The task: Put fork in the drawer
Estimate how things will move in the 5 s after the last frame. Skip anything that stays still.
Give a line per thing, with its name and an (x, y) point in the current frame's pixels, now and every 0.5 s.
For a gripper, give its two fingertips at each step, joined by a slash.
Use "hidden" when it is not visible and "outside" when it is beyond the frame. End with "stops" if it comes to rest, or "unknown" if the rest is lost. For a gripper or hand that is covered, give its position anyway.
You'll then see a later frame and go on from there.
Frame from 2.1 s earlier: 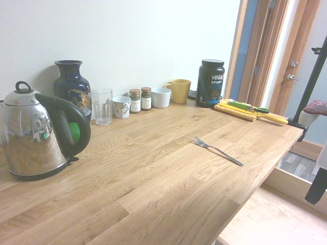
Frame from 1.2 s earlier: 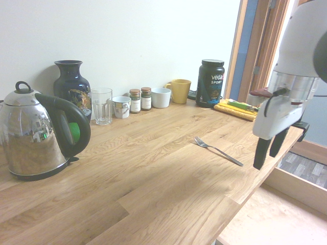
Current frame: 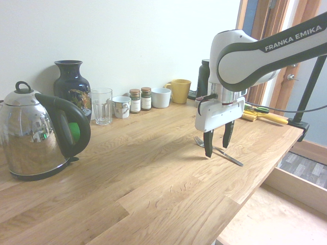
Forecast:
silver metal fork: (218, 150) (218, 150) (218, 150) (218, 146) (218, 143) (219, 146) (221, 152) stops
white robot gripper with black fingers: (208, 157)/(225, 148) (209, 156)/(221, 149) (213, 151)/(218, 148) (214, 145)/(216, 144) (209, 133)/(212, 132) (206, 125)/(209, 124) (207, 128)/(210, 127) (207, 138)/(214, 135) (207, 149)/(219, 143) (206, 152)/(220, 145) (206, 156)/(221, 147)

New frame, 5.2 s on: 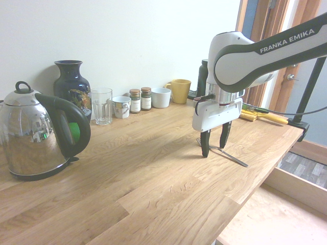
silver metal fork: (221, 152) (220, 152) (219, 153) (221, 153) (235, 154) (248, 155) (269, 172) (299, 212) (303, 232) (289, 239) (277, 244)
white robot gripper with black fingers: (205, 157)/(222, 148) (208, 156)/(220, 149) (211, 155)/(217, 151) (215, 154)/(218, 152) (228, 154)/(231, 153) (240, 154)/(243, 153) (262, 172)/(265, 170) (297, 216)/(301, 213) outside outside outside

